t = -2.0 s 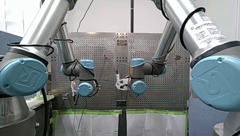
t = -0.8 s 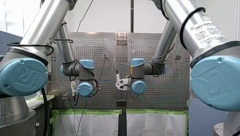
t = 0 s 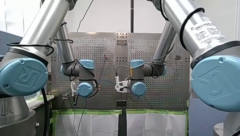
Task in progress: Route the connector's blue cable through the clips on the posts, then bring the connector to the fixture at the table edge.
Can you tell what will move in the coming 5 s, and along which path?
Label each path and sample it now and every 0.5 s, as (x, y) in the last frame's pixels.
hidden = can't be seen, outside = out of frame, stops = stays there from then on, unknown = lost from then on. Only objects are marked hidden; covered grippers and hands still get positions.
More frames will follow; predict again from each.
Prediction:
blue cable with connector: (87, 100) (86, 102) (85, 105) (86, 104) (87, 101) (85, 96) (82, 91) (82, 87) (83, 87) stops
robot's left gripper: (94, 83) (94, 83) (94, 90) (93, 93) (94, 85) (93, 75) (91, 64) (91, 55) (92, 56) stops
robot's right gripper: (128, 82) (128, 91) (128, 91) (129, 91) (129, 80) (131, 65) (131, 61) (129, 62) (128, 60) stops

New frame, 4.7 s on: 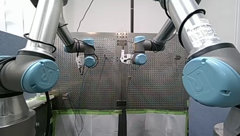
blue cable with connector: (83, 87) (84, 87) (85, 87) (86, 86) (86, 86) (87, 86) (88, 86) (89, 86) (91, 86) stops
robot's left gripper: (93, 57) (95, 58) (95, 57) (95, 58) (95, 58) (95, 59) (94, 62) (94, 60) (97, 61) (97, 63) (100, 59)

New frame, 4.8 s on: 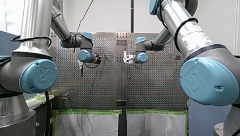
robot's left gripper: (99, 60) (100, 57) (100, 57) (100, 57) (104, 55) (111, 57) (118, 53) (117, 58) (113, 58) (114, 57) (114, 61)
robot's right gripper: (131, 60) (131, 60) (131, 60) (131, 61) (135, 62) (136, 62) stops

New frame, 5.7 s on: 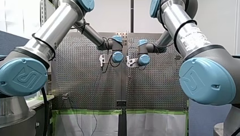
robot's left gripper: (113, 59) (112, 59) (113, 59) (113, 60) (113, 60) (112, 60) (113, 60) (113, 62) (114, 64) (114, 67) (114, 70)

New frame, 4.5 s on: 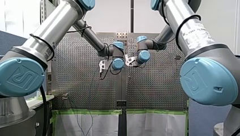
blue cable with connector: (91, 86) (91, 86) (92, 86) (94, 86) (94, 86) (95, 86) (96, 86) stops
robot's left gripper: (114, 67) (114, 70) (115, 74) (116, 80) (118, 80) (120, 81) (122, 81) (122, 82) (124, 81) stops
robot's right gripper: (135, 65) (134, 67) (133, 71) (133, 70) (136, 76) (139, 76) (142, 74) (143, 76) (144, 76) (145, 76) (145, 74)

